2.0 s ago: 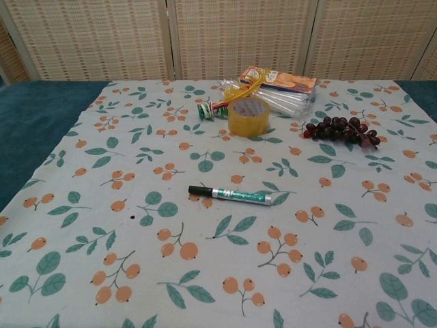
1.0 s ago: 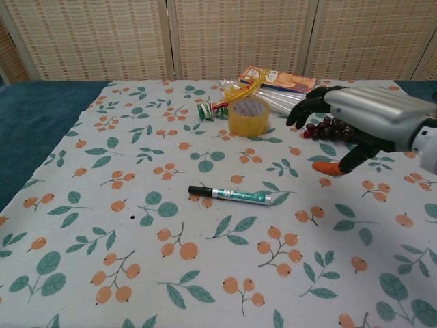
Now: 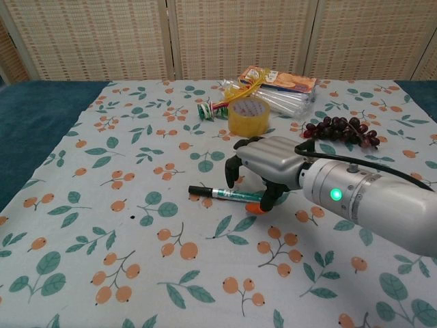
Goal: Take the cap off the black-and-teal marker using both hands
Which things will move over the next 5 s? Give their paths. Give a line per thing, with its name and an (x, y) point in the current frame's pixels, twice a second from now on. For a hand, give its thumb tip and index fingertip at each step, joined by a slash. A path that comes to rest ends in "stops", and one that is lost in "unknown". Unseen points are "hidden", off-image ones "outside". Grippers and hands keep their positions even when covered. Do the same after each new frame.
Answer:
teal and white marker: (238, 195) (238, 198) (237, 200) (233, 202) (225, 191) (262, 156) (247, 122) (226, 127) (191, 124) stops
black marker cap: (201, 191) (201, 197) (201, 208) (195, 210) (185, 199) (221, 146) (208, 97) (191, 99) (158, 95) stops
left robot hand: outside outside outside outside outside outside (61, 118)/(104, 64) (119, 111)/(144, 78) (130, 109)/(146, 85) (141, 115)/(150, 96) (145, 121)/(160, 89)
right robot hand: (247, 207)/(231, 187) (246, 207)/(235, 191) (245, 206)/(236, 195) (240, 208)/(233, 195) (233, 198)/(225, 184) (268, 166)/(264, 150) (250, 135)/(249, 118) (227, 141)/(229, 124) (194, 137)/(197, 121) stops

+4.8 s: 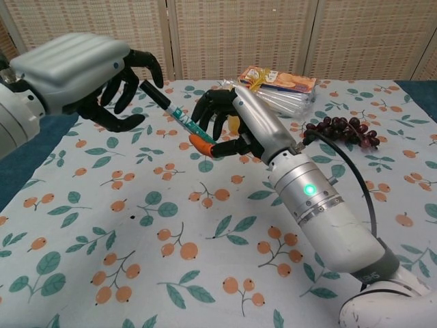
teal and white marker: (188, 124) (188, 124) (188, 128) (187, 134) (186, 136) (184, 129) (183, 128) (181, 132) (180, 133) (179, 133) (191, 139)
black marker cap: (155, 95) (156, 96) (155, 99) (156, 105) (154, 109) (153, 101) (153, 99) (151, 103) (150, 104) (150, 102) (139, 92)
left robot hand: (143, 118)/(160, 86) (146, 126)/(159, 94) (151, 111)/(165, 90) (155, 113)/(165, 96) (154, 116)/(159, 103) (155, 122)/(160, 105) (156, 115)/(161, 102) (156, 116)/(162, 103) (156, 117)/(160, 106) (155, 114)/(158, 104) (144, 104)/(147, 95)
right robot hand: (190, 137)/(194, 121) (191, 137)/(194, 121) (190, 140)/(193, 124) (189, 147)/(192, 131) (188, 150)/(191, 134) (186, 143)/(189, 127) (185, 142)/(189, 126) (182, 145)/(187, 129) (181, 146)/(186, 130) (181, 148)/(185, 132) (194, 154)/(197, 138)

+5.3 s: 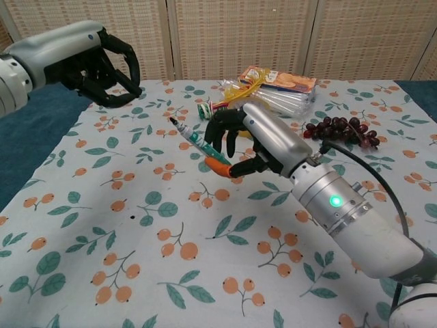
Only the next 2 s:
teal and white marker: (202, 145) (237, 173) (248, 199) (243, 202) (241, 201)
black marker cap: (128, 83) (113, 144) (131, 185) (144, 202) (144, 202)
left robot hand: (135, 96)/(137, 86) (121, 155)/(122, 146) (128, 186)/(140, 160) (131, 187)/(156, 137) outside
right robot hand: (206, 160)/(208, 142) (244, 185)/(240, 168) (263, 204)/(247, 175) (270, 201)/(238, 152) outside

